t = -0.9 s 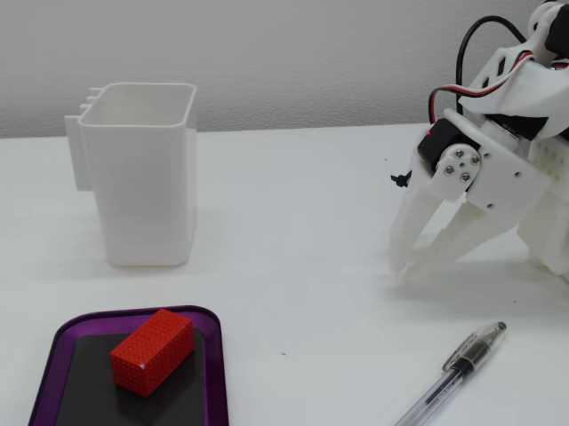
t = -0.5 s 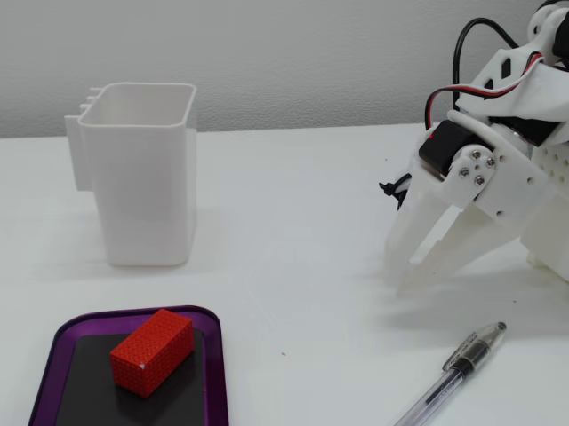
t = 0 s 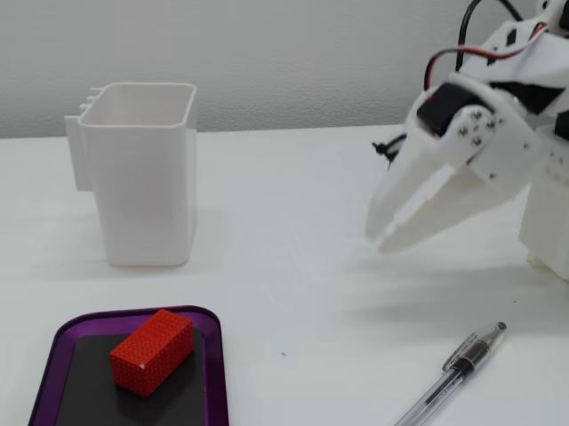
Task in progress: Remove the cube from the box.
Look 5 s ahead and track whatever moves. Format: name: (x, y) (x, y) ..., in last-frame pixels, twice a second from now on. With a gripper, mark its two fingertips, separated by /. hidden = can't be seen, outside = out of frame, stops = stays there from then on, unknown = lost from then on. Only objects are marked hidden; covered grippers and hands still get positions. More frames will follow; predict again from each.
red rectangular block: (152, 352) (152, 352) (152, 352) (152, 352) (152, 352) (171, 320) (217, 237) (264, 155) (317, 262) (342, 327) (349, 325)
white robot gripper: (372, 236)/(381, 249) (227, 216)/(309, 234) (132, 282)/(220, 302) (111, 313)/(201, 331) (122, 326)/(208, 343) (140, 305)/(218, 321) (186, 226)/(255, 239) (233, 146)/(293, 157) (286, 253)/(339, 255) (308, 314)/(364, 312) (321, 185)/(377, 206)

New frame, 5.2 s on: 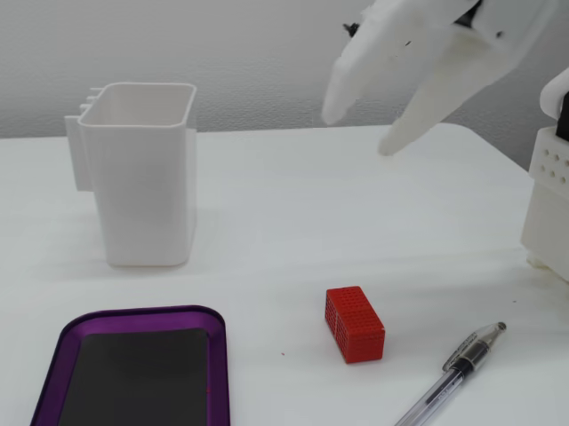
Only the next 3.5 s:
white robot gripper: (330, 121)/(384, 153) (349, 218)/(393, 248) (362, 255)/(407, 282) (403, 280)/(415, 291) stops

